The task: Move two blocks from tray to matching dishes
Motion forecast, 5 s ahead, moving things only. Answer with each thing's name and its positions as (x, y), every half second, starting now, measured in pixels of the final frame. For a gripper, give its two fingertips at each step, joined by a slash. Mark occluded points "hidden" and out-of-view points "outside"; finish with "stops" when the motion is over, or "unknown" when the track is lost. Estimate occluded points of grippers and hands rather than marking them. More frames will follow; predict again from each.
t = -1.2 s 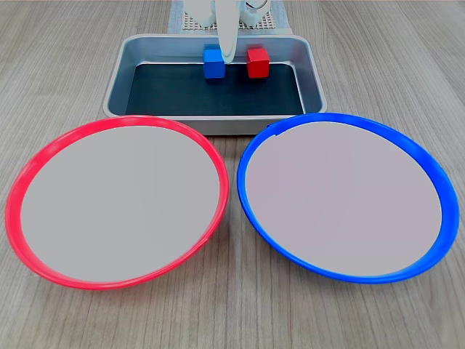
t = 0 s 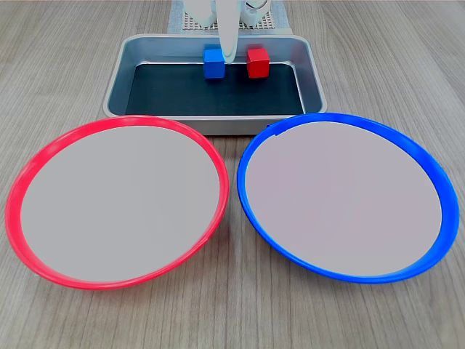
blue block: (214, 63) (214, 63) (214, 63) (250, 71) (312, 85) (329, 124) (335, 168) (342, 213) (343, 222) stops
red block: (258, 63) (258, 63) (258, 63) (258, 63) (258, 63) (258, 63) (258, 63) (258, 63) (205, 111) (139, 171) (129, 212)
white robot gripper: (229, 63)/(228, 56) (216, 40)/(231, 39) (195, 45)/(230, 45) (227, 72)/(270, 71) (293, 98)/(337, 93) (288, 91)/(330, 86) (266, 75)/(304, 73) (243, 60)/(278, 59) (193, 105)/(214, 108) (137, 163)/(141, 172) (130, 123)/(128, 125)

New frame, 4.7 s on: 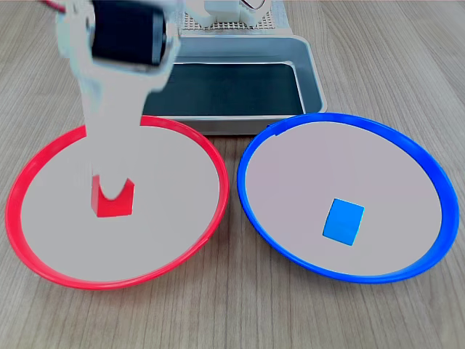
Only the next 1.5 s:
red block: (113, 195) (139, 224) stops
white robot gripper: (115, 187)/(111, 198) (139, 81)/(139, 77) (219, 57)/(217, 49) (217, 60)/(215, 54)

